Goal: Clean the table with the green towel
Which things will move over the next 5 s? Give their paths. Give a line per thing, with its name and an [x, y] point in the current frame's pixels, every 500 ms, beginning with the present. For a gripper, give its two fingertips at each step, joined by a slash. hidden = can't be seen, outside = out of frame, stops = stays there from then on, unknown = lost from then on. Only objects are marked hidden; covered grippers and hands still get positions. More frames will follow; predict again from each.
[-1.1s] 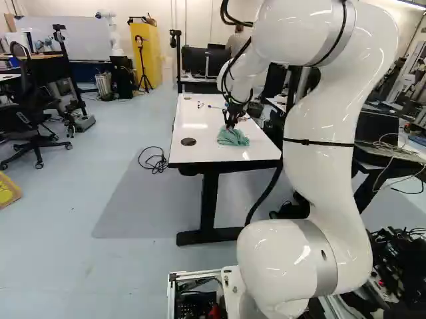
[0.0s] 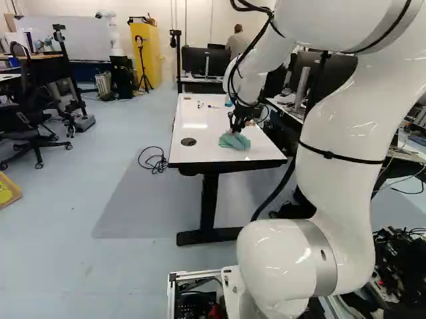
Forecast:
green towel: [234, 140] [234, 140] [234, 140] [231, 139] [223, 139] [213, 139] [204, 139] [198, 140] stops
robot's right gripper: [233, 135]/[235, 135] [233, 135]/[235, 135] [234, 133]/[235, 134] [224, 132]/[226, 132] [215, 132]/[216, 132] [205, 132]/[206, 132] [196, 132]/[197, 132] [187, 134]/[188, 134] [182, 134]/[193, 132] [176, 132]/[201, 128] [185, 126]/[211, 124]

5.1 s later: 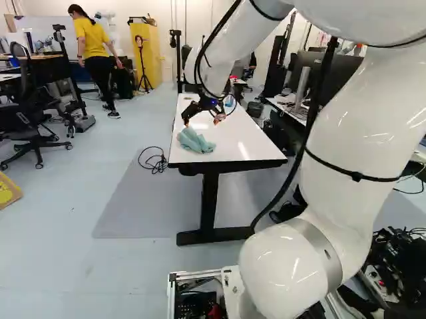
robot's right gripper: [187, 127]/[213, 124] [198, 127]/[224, 126] [209, 128]/[235, 127] [215, 128]/[242, 128] [215, 128]/[242, 129] [215, 130]/[241, 130] [215, 133]/[241, 133] [215, 136]/[242, 136] [216, 140]/[243, 140] [217, 143]/[245, 142] [218, 145]/[246, 144]

